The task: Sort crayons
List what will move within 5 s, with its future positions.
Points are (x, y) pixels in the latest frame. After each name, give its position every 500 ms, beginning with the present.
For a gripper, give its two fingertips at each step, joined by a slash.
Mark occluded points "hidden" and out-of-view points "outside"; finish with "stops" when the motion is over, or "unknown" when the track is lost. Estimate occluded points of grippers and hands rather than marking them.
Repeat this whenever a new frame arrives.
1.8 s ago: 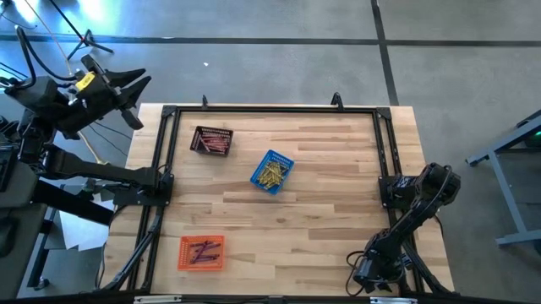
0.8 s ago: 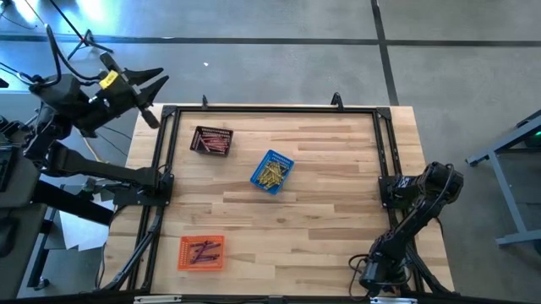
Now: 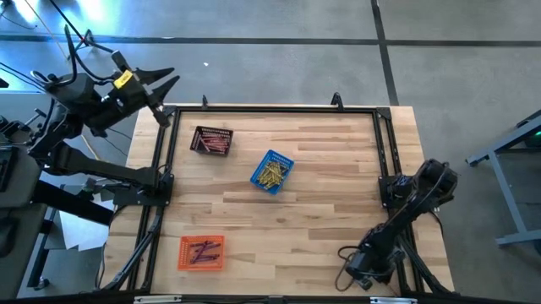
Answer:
pink crayon: (391, 290) (377, 276) (361, 250) (347, 230) (347, 231) hidden (289, 150) (243, 125) (232, 131) (221, 138) (216, 142)
robot's left gripper: (174, 69)/(178, 75) (176, 70)/(180, 75) (172, 69)/(176, 75) (172, 69)/(176, 75) (172, 69)/(176, 75) (171, 69)/(175, 74) (158, 72)/(162, 77) stops
robot's right gripper: (386, 279)/(387, 278) (372, 266)/(372, 266) (345, 233)/(345, 232) (341, 223)/(342, 222) (340, 225)/(342, 223) (333, 222)/(333, 222) (292, 156)/(292, 156) (245, 122)/(245, 122) (219, 118)/(219, 118) (220, 131)/(221, 128) (236, 129)/(238, 124)

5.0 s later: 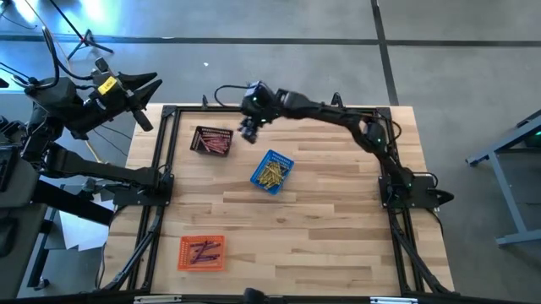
robot's left gripper: (159, 75)/(163, 80) (161, 78)/(164, 83) (161, 79)/(164, 84) (168, 78)/(172, 82) (189, 72)/(193, 76) (210, 80)/(214, 84) (215, 81)/(219, 85) stops
robot's right gripper: (236, 129)/(238, 124) (293, 156)/(294, 152) (293, 134)/(295, 129) (305, 142)/(307, 138) (313, 149)/(315, 145) (314, 156)/(315, 151) (317, 157)/(318, 153) (322, 163)/(323, 159) (327, 164)/(330, 161) (328, 165)/(331, 162) (331, 157)/(333, 154)

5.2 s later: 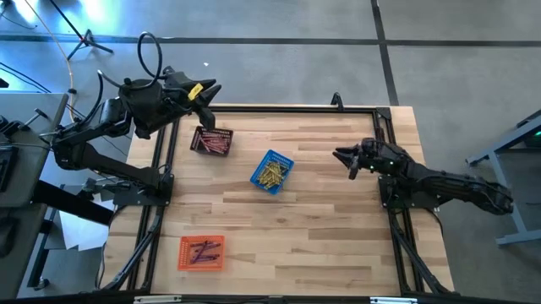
robot's left gripper: (215, 81)/(219, 85) (215, 81)/(219, 85) (215, 81)/(219, 85) (244, 107)/(246, 112) (253, 139)/(254, 143) (222, 144)/(224, 148) (196, 139)/(198, 142) (189, 132)/(192, 135) stops
robot's right gripper: (333, 153)/(335, 150) (342, 146)/(343, 142) (348, 143)/(349, 139) (346, 145)/(347, 141) stops

